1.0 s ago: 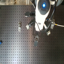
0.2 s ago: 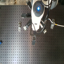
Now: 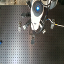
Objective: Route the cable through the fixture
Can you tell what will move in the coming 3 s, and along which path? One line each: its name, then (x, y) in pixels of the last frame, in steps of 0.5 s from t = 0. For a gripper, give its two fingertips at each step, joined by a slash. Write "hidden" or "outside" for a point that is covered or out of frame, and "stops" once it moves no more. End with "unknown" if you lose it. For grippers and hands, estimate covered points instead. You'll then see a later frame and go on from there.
white cable: (48, 20) (47, 20) (46, 20) (46, 20) (46, 21) stops
robot's right gripper: (35, 19)/(35, 19) (34, 18)/(34, 17) (33, 16)/(33, 16) (32, 16)/(32, 16) (32, 16)/(32, 16) (31, 16)/(32, 16) (32, 16)/(32, 16)

